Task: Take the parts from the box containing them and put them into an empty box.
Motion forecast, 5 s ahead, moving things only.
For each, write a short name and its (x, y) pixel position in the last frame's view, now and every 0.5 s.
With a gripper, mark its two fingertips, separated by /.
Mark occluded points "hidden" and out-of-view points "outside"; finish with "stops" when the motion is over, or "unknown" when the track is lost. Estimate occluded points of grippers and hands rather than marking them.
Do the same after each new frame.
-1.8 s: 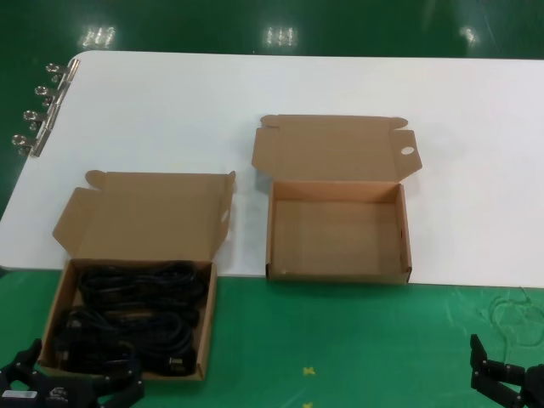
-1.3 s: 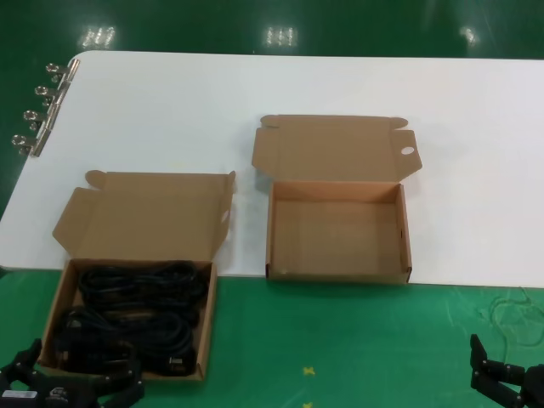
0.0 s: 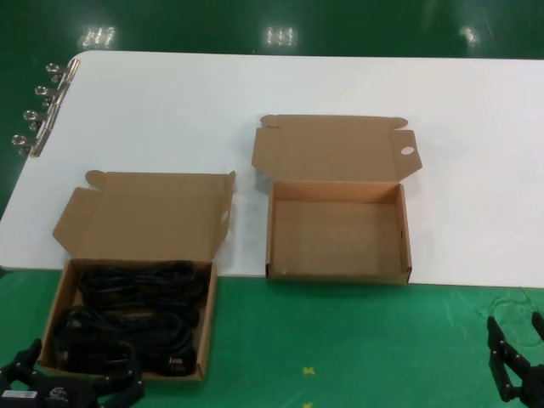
robot's left gripper: (45, 344)/(139, 350) (45, 344)/(139, 350) (45, 344)/(139, 350) (45, 344)/(139, 350) (52, 338)/(144, 346) (96, 289)/(167, 337) (120, 269)/(144, 352) (102, 300)/(96, 387) (124, 279)/(114, 362) (128, 279)/(118, 355) (130, 296)/(123, 351)
robot's right gripper: (488, 344)/(537, 341) (500, 340)/(521, 339) (507, 339)/(513, 338) (504, 339)/(516, 338) (494, 342)/(529, 340) (478, 350)/outside (473, 354)/outside stops

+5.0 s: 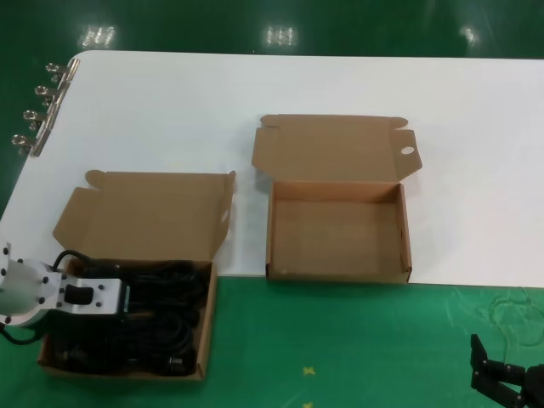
bundled black power cable: (126, 334) (127, 323) (128, 313) (148, 297) (239, 258) (316, 227) (327, 224) (324, 225) stops
robot's left gripper: (130, 296)/(123, 351) (125, 309)/(121, 341) (120, 314)/(119, 326) (147, 287)/(145, 299) (261, 250)/(260, 261) (321, 225)/(320, 236) (322, 221)/(322, 232) (334, 203)/(334, 221) (293, 198)/(295, 244) (228, 193)/(236, 260) (241, 201)/(263, 278)

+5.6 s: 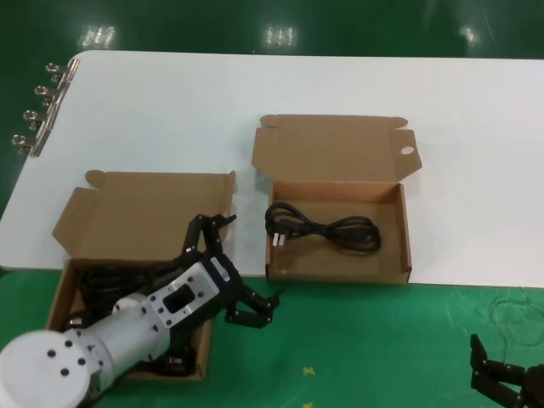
robot's left gripper: (236, 222)/(283, 291) (200, 246)/(265, 299) (139, 283)/(219, 315) (69, 328)/(160, 340) (67, 330)/(157, 341) (61, 333)/(153, 343) (56, 337)/(148, 345) (50, 340)/(143, 348) (46, 344)/(139, 350) stops

